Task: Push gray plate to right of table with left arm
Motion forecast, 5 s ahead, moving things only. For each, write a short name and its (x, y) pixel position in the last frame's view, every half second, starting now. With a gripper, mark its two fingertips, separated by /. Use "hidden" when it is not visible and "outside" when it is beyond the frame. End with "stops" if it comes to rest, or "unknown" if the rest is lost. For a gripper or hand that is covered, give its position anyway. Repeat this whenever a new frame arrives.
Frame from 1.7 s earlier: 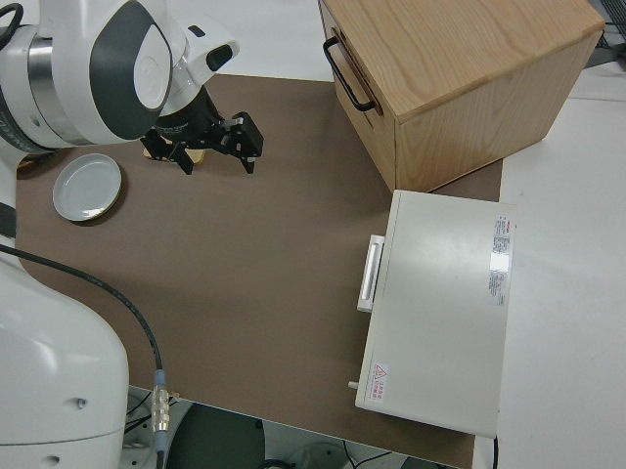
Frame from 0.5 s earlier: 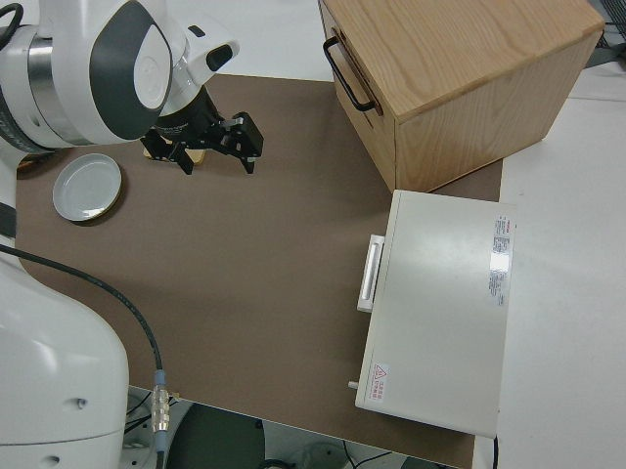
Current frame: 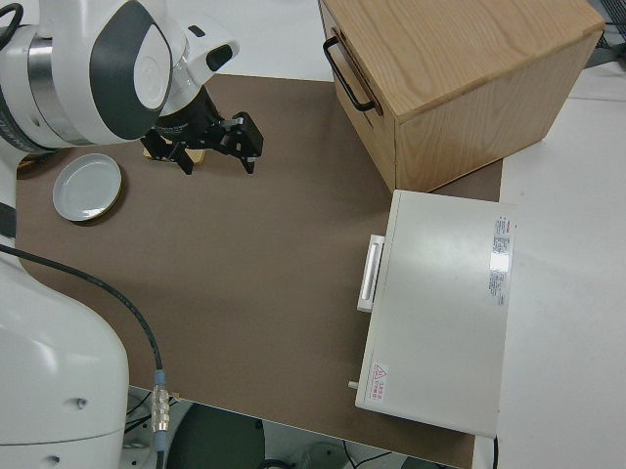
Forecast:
left gripper: outside outside outside outside outside (29, 194)/(3, 213) (46, 197)/(18, 217) (58, 199)/(30, 220) (65, 201)/(39, 220) (65, 208)/(54, 216) (65, 209)/(58, 214)

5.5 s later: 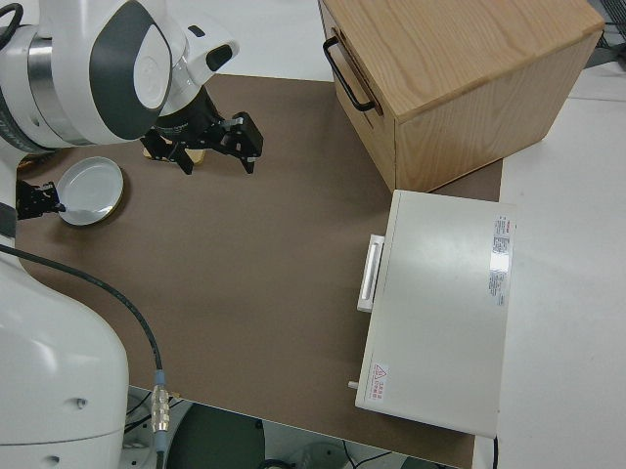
gray plate: (90, 191) (111, 200) (133, 209) (159, 217) (196, 222) (216, 235) (229, 242) stops
left gripper: (66, 209)/(63, 212) (86, 219)/(84, 222) (107, 230)/(104, 233) (133, 238)/(130, 242) (169, 244)/(166, 248) (189, 257)/(186, 261) (202, 265)/(199, 269) (203, 262)/(197, 268) (183, 238)/(164, 251) (162, 214)/(131, 233) (150, 199)/(111, 222)

